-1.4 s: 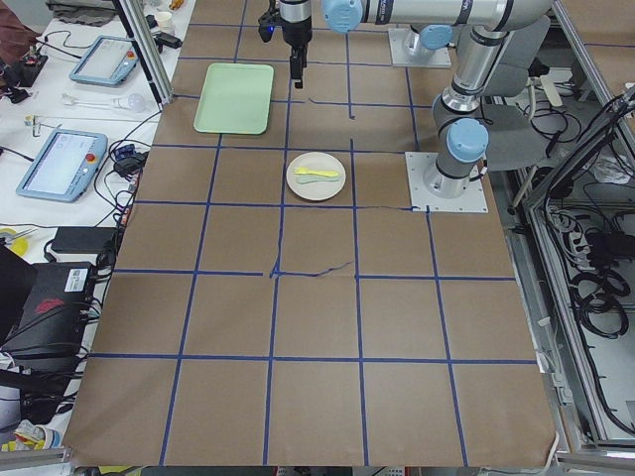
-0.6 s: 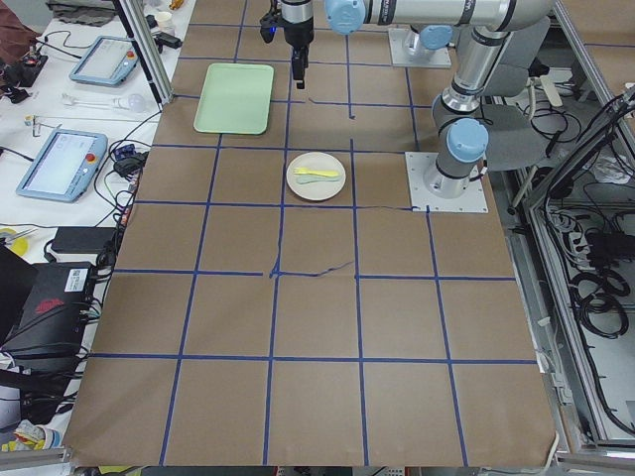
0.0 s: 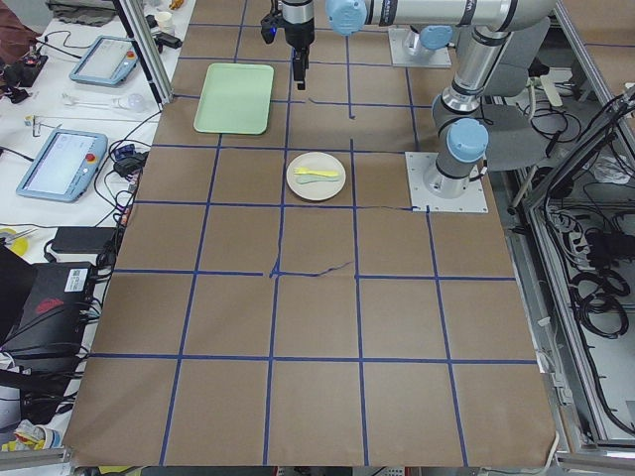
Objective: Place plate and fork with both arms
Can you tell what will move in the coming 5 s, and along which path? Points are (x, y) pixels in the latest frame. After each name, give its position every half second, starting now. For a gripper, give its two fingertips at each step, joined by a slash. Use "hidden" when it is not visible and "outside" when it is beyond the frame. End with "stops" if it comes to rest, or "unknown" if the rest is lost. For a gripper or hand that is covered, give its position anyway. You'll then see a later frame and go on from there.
white round plate: (316, 176) (316, 176) (316, 176) (316, 176) (316, 176) (316, 176) (316, 176) (316, 176) (316, 176) (315, 175) (301, 163)
yellow plastic fork: (316, 173) (316, 173) (316, 173) (316, 173) (316, 173) (316, 173) (316, 173) (316, 173) (316, 173) (315, 172) (302, 159)
pale green spoon: (317, 179) (317, 179) (317, 179) (317, 179) (317, 179) (317, 179) (317, 179) (317, 179) (317, 179) (317, 179) (303, 166)
robot's left gripper: (302, 91)/(304, 72) (302, 93)/(305, 73) (303, 95)/(306, 76) (303, 109)/(304, 89) (304, 134)/(304, 112) (306, 179)/(307, 154) (313, 203)/(312, 178) (315, 206)/(314, 189) (316, 206)/(316, 192) (317, 198)/(316, 197) (312, 191)/(312, 190)

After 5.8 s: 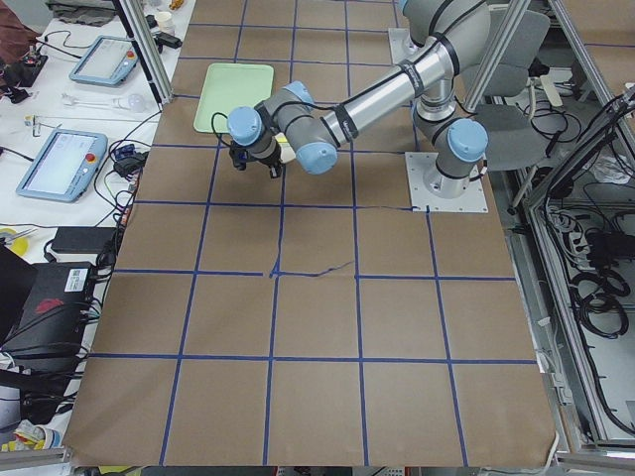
white round plate: (281, 145) hidden hidden hidden hidden hidden hidden (242, 94) stops
yellow plastic fork: (281, 141) hidden hidden hidden hidden hidden hidden (242, 96) stops
pale green spoon: (283, 148) hidden hidden hidden hidden hidden hidden (246, 101) stops
robot's left gripper: (282, 167)/(282, 166) (247, 134)/(247, 133) (236, 118)/(237, 117) (235, 117)/(235, 116) (236, 116)/(236, 115) (235, 117)/(238, 103) (233, 128)/(238, 105) (232, 133)/(238, 110) (263, 115)/(267, 93) (277, 102)/(282, 81) (282, 100)/(287, 79)
robot's right gripper: outside outside outside outside outside outside outside outside (271, 11)/outside (245, 55)/(244, 41) (233, 83)/(232, 70)

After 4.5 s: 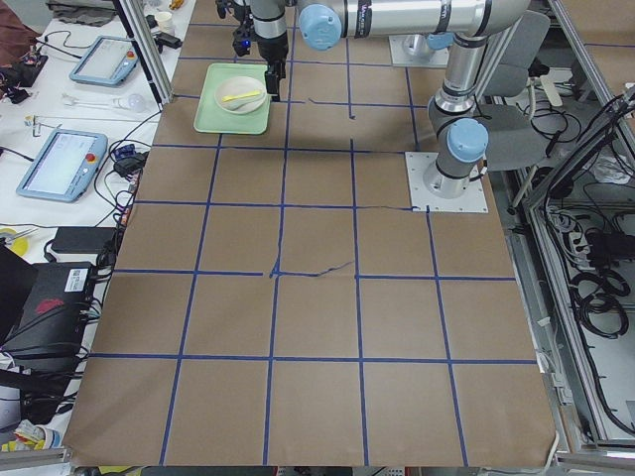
yellow plastic fork: (242, 96) (242, 96) (242, 96) (242, 96) (242, 96) (242, 93) (242, 87) (240, 68) (241, 67) (244, 71) (245, 72)
robot's left gripper: (277, 103)/(282, 82) (282, 99)/(287, 79) (283, 103)/(288, 83) (284, 105)/(289, 85) (285, 109)/(290, 89) (288, 111)/(293, 91) (290, 113)/(295, 93) stops
robot's right gripper: (247, 53)/(246, 38) (233, 82)/(233, 69) (236, 93)/(236, 84) (241, 99)/(240, 91) (242, 100)/(241, 93) (243, 98)/(242, 95) (240, 90)/(240, 87) (238, 69)/(239, 67) (242, 73)/(243, 70) (244, 75)/(246, 69) (248, 50)/(252, 38)

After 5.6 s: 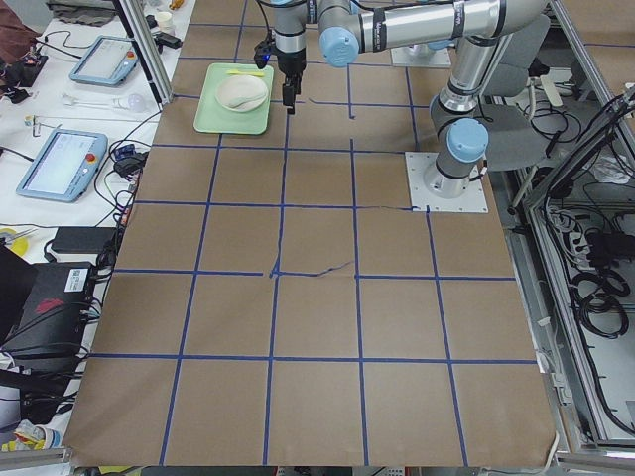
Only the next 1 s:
robot's right gripper: (274, 8)/outside outside outside

